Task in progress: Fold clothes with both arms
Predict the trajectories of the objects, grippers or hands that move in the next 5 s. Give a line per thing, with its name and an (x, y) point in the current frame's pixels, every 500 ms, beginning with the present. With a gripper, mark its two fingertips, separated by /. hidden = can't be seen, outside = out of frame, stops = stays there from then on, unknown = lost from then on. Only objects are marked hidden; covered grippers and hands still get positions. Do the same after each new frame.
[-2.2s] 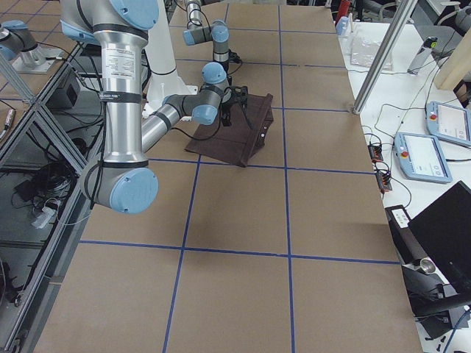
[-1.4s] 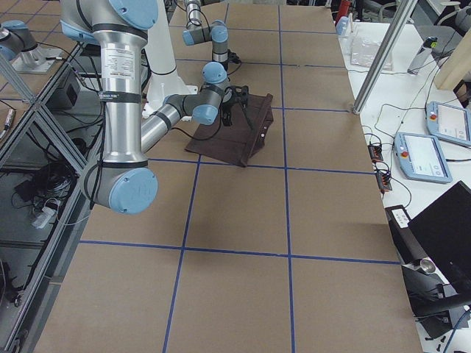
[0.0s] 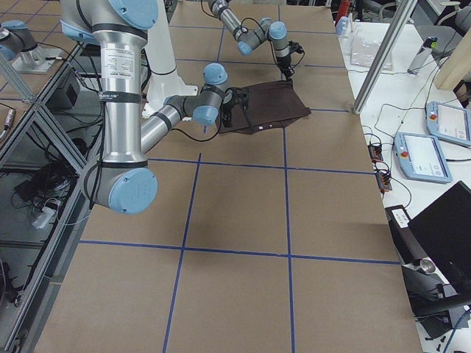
robot's left gripper: (286, 81)/(287, 81) (300, 90)/(301, 90) (307, 92)/(308, 92) (307, 79)/(314, 85) (291, 59)/(297, 66) (275, 53)/(280, 60) (272, 54)/(277, 61) stops
robot's right gripper: (232, 108)/(231, 125) (232, 108)/(231, 126) (232, 108)/(231, 126) (234, 109)/(233, 126) (238, 107)/(236, 121) (231, 109)/(230, 120) (225, 115)/(225, 125) (223, 117)/(222, 127) (222, 120)/(222, 129) (223, 121)/(223, 130) (224, 125)/(224, 134)

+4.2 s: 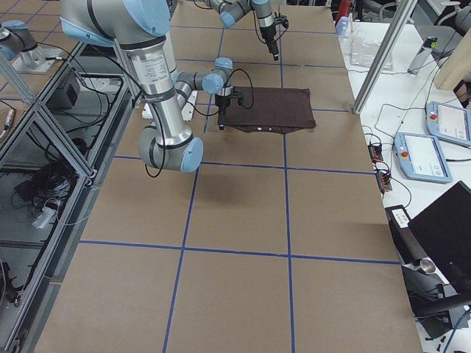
robot's left gripper: (272, 54)/(276, 61) (271, 54)/(276, 61) (270, 55)/(275, 63) (270, 56)/(274, 63) (259, 64)/(264, 71) (234, 80)/(240, 87) (223, 85)/(230, 92) (222, 86)/(228, 92) (224, 88)/(227, 91) (224, 86)/(224, 86) (223, 86)/(223, 86)
robot's right gripper: (222, 121)/(221, 130) (224, 123)/(224, 132) (224, 127)/(223, 137) (223, 129)/(223, 138) (233, 110)/(233, 121) (238, 99)/(238, 112) (240, 98)/(240, 111) (241, 98)/(241, 111) (241, 98)/(241, 111) (241, 98)/(240, 112) (237, 101)/(234, 114)

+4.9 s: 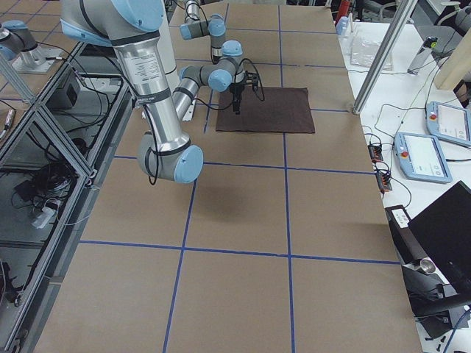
dark brown shirt: (266, 110) (265, 110) (265, 109) (265, 109) (265, 109) (265, 109) (265, 109) (265, 109) (262, 107) (259, 104) (255, 103)
robot's left gripper: (223, 86)/(223, 86) (223, 86)/(223, 86) (223, 86)/(223, 86) (223, 86)/(223, 86) (223, 86)/(223, 86) (223, 85)/(223, 86) (223, 85)/(223, 86) (223, 85)/(223, 86) (223, 85)/(223, 85) (214, 78)/(215, 79) (201, 71)/(201, 71)
robot's right gripper: (238, 101)/(236, 114) (231, 105)/(224, 117) (230, 115)/(221, 127) (227, 120)/(219, 131) (226, 121)/(218, 131) (226, 120)/(218, 130) (225, 119)/(218, 128) (225, 120)/(221, 125) (225, 119)/(225, 120) (222, 114)/(222, 115) (210, 108)/(210, 109)

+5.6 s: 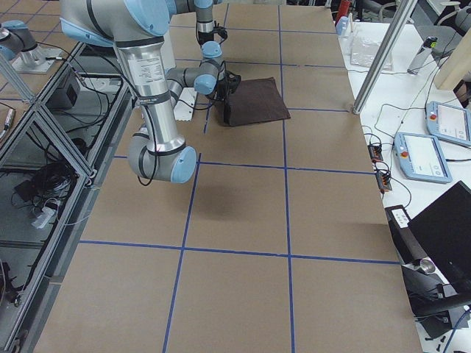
robot's left gripper: (219, 67)/(219, 67) (251, 68)/(252, 68) (279, 69)/(283, 73) (285, 57)/(292, 63) (294, 40)/(299, 46) (297, 32)/(301, 38) (298, 30)/(302, 36) stops
robot's right gripper: (235, 98)/(235, 99) (267, 100)/(267, 101) (296, 103)/(293, 112) (301, 95)/(295, 109) (284, 92)/(280, 104) (267, 98)/(267, 107) (271, 100)/(273, 109) (289, 101)/(292, 110) (293, 96)/(297, 105) (279, 97)/(282, 107) (274, 105)/(278, 114)

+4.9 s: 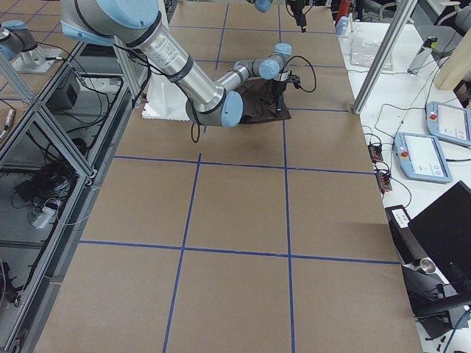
robot's left gripper: (298, 27)/(303, 33) (298, 28)/(302, 34) (298, 28)/(302, 34) (292, 39)/(296, 45) (276, 68)/(281, 74) (275, 80)/(279, 84) (273, 79)/(277, 83) (271, 76)/(274, 81) (268, 79)/(271, 83) (269, 81)/(270, 82) (277, 75)/(277, 75)
robot's right gripper: (274, 105)/(277, 114) (281, 110)/(285, 118) (294, 112)/(300, 119) (291, 97)/(295, 107) (294, 93)/(297, 106) (295, 93)/(298, 105) (295, 95)/(297, 107) (294, 97)/(297, 109) stops

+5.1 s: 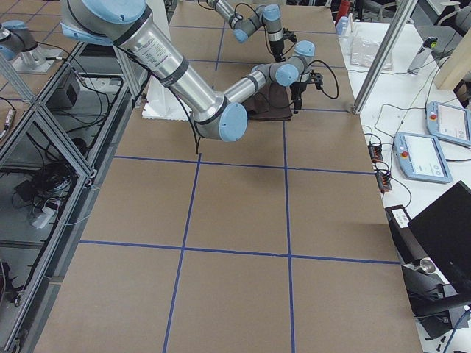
robot's left gripper: (279, 73)/(279, 73) (285, 70)/(285, 70) (288, 63)/(292, 68) (289, 59)/(294, 65) stops
robot's right gripper: (293, 100)/(295, 113) (292, 100)/(295, 113) (287, 99)/(288, 111) (276, 102)/(277, 113) (272, 100)/(273, 110) (273, 101)/(274, 107) stops

